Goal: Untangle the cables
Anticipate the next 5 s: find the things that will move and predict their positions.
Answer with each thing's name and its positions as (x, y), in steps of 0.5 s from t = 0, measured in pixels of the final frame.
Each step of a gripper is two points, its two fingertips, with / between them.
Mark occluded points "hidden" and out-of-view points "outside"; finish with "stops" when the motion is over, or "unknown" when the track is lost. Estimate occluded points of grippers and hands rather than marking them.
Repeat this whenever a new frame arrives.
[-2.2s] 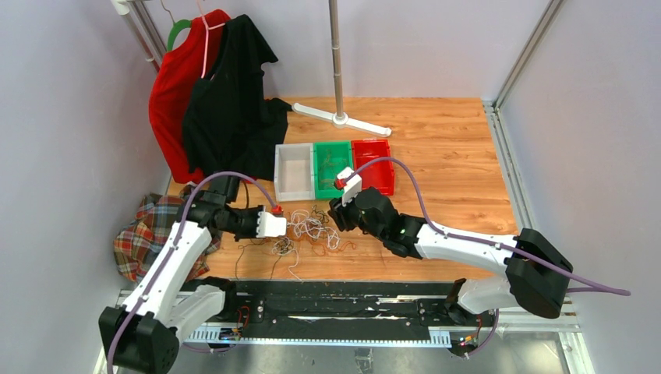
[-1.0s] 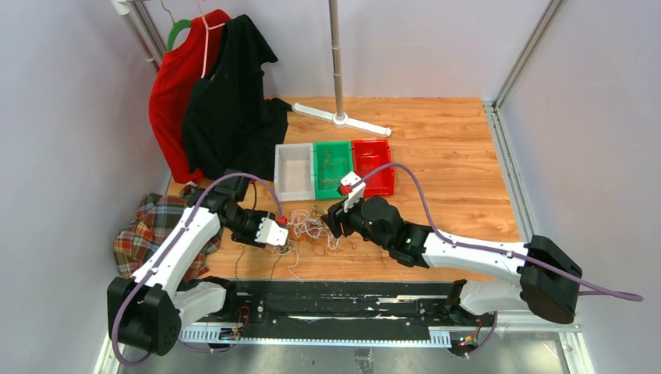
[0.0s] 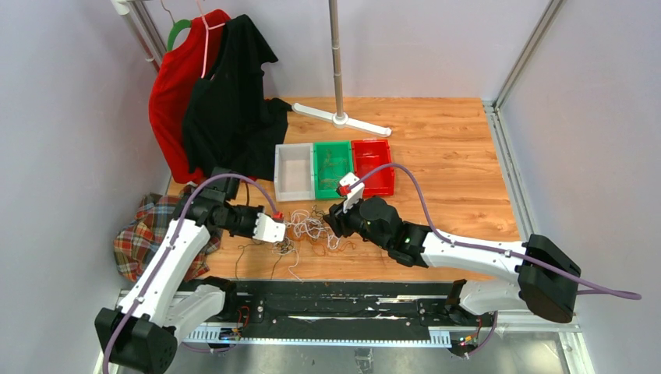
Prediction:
orange cable: (299, 230) (283, 222) (282, 216) (281, 192) (279, 162) (273, 132) (307, 155) (329, 168) (331, 171) stops
white cable: (309, 232) (306, 236) (308, 241) (310, 244) (313, 248) (316, 245) (319, 240) stops
black cable: (319, 220) (319, 222) (317, 228) (315, 232) (313, 235) (314, 236) (319, 231) stops
thin dark brown cable: (282, 251) (281, 251) (281, 250) (287, 253) (295, 256) stops
robot's left gripper: (261, 225)/(261, 226) (271, 204)/(271, 204) (274, 199)/(274, 199) (274, 186)/(274, 186) (266, 158)/(266, 158) (253, 120)/(253, 120) (293, 158)/(293, 158) (322, 153)/(322, 153) (327, 157)/(327, 157) (333, 170)/(333, 170) (332, 166)/(337, 174)
robot's right gripper: (323, 216)/(332, 208) (304, 222)/(318, 206) (275, 219)/(292, 199) (272, 218)/(284, 205) (302, 235)/(310, 228) (304, 239)/(320, 226) (320, 192)/(340, 180) (362, 192)/(384, 186) (372, 194)/(393, 190) stops

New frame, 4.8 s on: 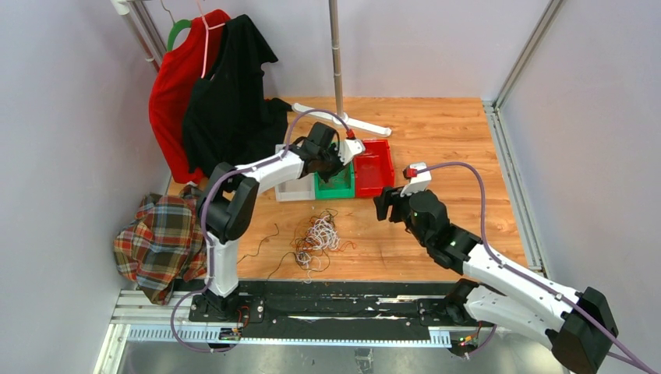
robot's left gripper: (337, 173)/(337, 173) (328, 150)/(339, 174) (306, 196)/(312, 223) (300, 226)/(302, 248) (299, 235)/(300, 239) (297, 218)/(297, 218) (291, 217)/(291, 217) (288, 208)/(288, 210) (287, 189)/(291, 207) (305, 199)/(307, 221) (310, 207)/(311, 215)
robot's right gripper: (375, 197)/(396, 193) (375, 197)/(398, 192) (377, 195)/(399, 190) (355, 221)/(372, 212) (324, 234)/(341, 222) (335, 229)/(342, 226) (340, 237)/(359, 226) (339, 247)/(347, 240) (346, 240)/(346, 240) (323, 211)/(324, 210) (321, 213)/(321, 212)

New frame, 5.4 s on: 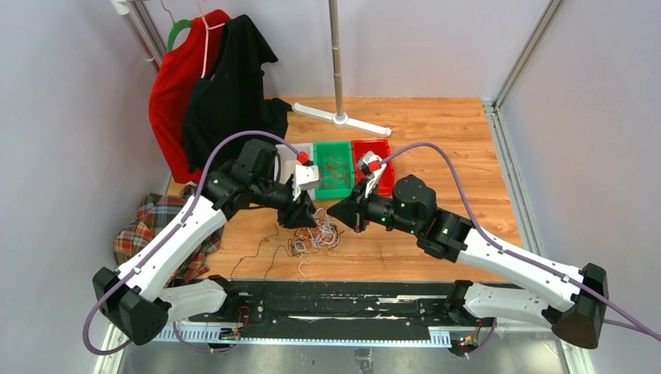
orange cable: (314, 237) (313, 236) (315, 234) (317, 231) (316, 231) (315, 230) (313, 225) (311, 218) (309, 207) (305, 196) (303, 194)
white cable: (315, 238) (315, 239) (317, 239) (319, 240) (319, 239) (318, 239) (316, 237) (312, 235) (312, 231) (311, 224) (311, 222)
robot's left gripper: (316, 213)/(318, 225) (317, 218)/(317, 218) (299, 202)/(303, 211) (315, 203)/(316, 233) (322, 215)/(323, 224) (330, 218)/(330, 218) (328, 211)/(328, 211) (320, 200)/(320, 200) (316, 193)/(316, 193) (302, 179)/(302, 179) (303, 182)/(303, 182)
robot's right gripper: (327, 211)/(327, 211) (327, 219)/(327, 218) (352, 213)/(353, 212) (330, 188)/(331, 187) (321, 179)/(321, 178) (319, 184)/(319, 184) (330, 197)/(343, 184) (319, 217)/(334, 200) (312, 213)/(326, 202) (338, 224)/(346, 220) (316, 210)/(333, 193)

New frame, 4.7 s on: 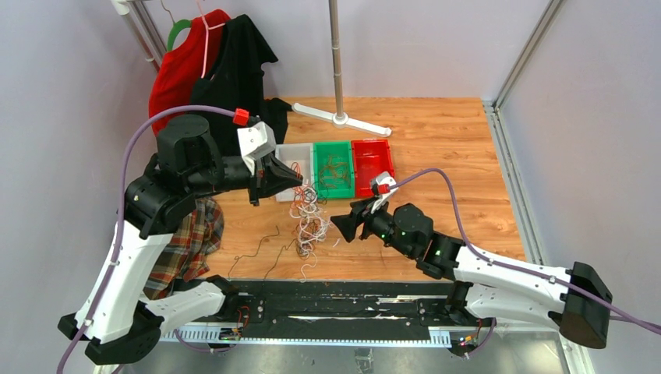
orange cable: (303, 193) (303, 194) (298, 178) (282, 144) (264, 114) (289, 135) (323, 167) (333, 175) (334, 176) (335, 173) (336, 170)
white cable: (310, 220) (312, 224) (316, 221) (328, 226) (335, 239) (338, 245) stops
black cable: (315, 222) (315, 224) (323, 220) (337, 222) (345, 232) (350, 238) (352, 239) stops
robot's left gripper: (303, 180)/(303, 180) (303, 182)/(303, 182) (295, 174)/(295, 174) (258, 120)/(258, 120) (218, 85)/(218, 85) (280, 136)/(280, 136) (318, 160)/(318, 160) (337, 163)/(337, 163) (340, 164)/(340, 164) (332, 150)/(345, 168) (320, 166)/(331, 187)
robot's right gripper: (331, 217)/(348, 205) (309, 211)/(322, 198) (326, 206)/(327, 206) (363, 229)/(364, 228) (376, 236)/(379, 235) (358, 211)/(373, 206) (351, 233)/(362, 229) (373, 218)/(386, 215) (384, 222)/(397, 220) stops

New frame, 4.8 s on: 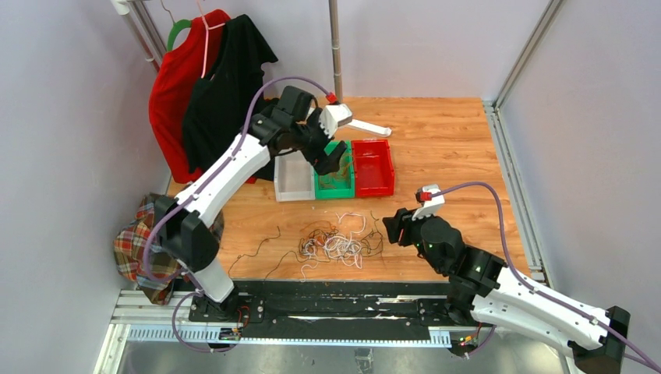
white cable: (339, 246) (339, 246) (339, 246) (339, 246) (339, 246) (339, 246) (339, 246) (339, 246) (337, 247) (330, 248) (322, 248)
black cable: (356, 239) (356, 239) (356, 239) (356, 239) (354, 228) (342, 219) (330, 215) (330, 213) (320, 200) (300, 184) (287, 181)
robot's left gripper: (324, 146)/(339, 169) (312, 217)/(317, 229) (317, 227)/(320, 238) (316, 215)/(321, 234) (316, 195)/(322, 219) (315, 187)/(320, 215) (328, 186)/(332, 208) (333, 196)/(333, 196) (324, 184)/(324, 184) (297, 133)/(297, 133) (270, 105)/(270, 105)
robot's right gripper: (385, 217)/(399, 214) (380, 226)/(394, 221) (375, 235)/(390, 229) (376, 236)/(386, 233) (370, 214)/(371, 214) (354, 187)/(354, 187) (326, 179)/(327, 179) (321, 178)/(321, 178) (336, 199)/(349, 185) (317, 222)/(332, 204) (305, 231)/(318, 214)

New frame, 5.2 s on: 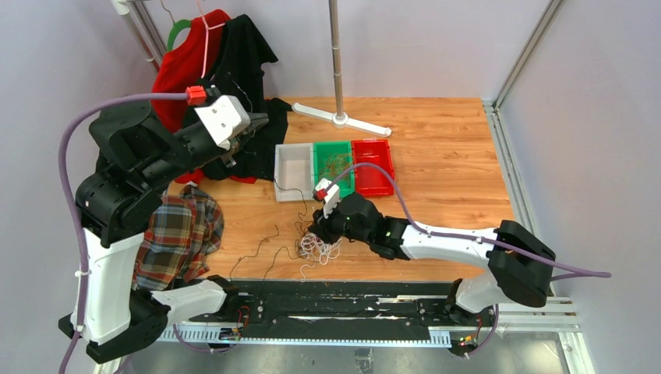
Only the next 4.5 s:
white cable: (319, 248) (319, 243) (317, 244) (313, 246) (313, 244) (316, 245) (324, 248) (329, 251) (331, 250) (337, 250)
black cable: (286, 185) (293, 209) (298, 223) (297, 224) (298, 215) (299, 202) (290, 169) (276, 126) (290, 139) (293, 165)
robot's left gripper: (268, 117)/(268, 117) (275, 191)/(278, 199) (296, 207)/(299, 230) (302, 212)/(302, 222) (301, 207)/(301, 207) (295, 189)/(295, 189) (273, 138)/(273, 138) (252, 88)/(252, 88) (270, 102)/(270, 102) (288, 131)/(288, 131)
robot's right gripper: (308, 228)/(312, 224) (317, 215)/(317, 214) (312, 220)/(313, 220) (302, 226)/(302, 225) (298, 220)/(299, 219) (301, 221)/(305, 217) (320, 241)/(327, 235) (337, 253)/(345, 248) (341, 251)/(354, 243) (359, 241)/(374, 233)

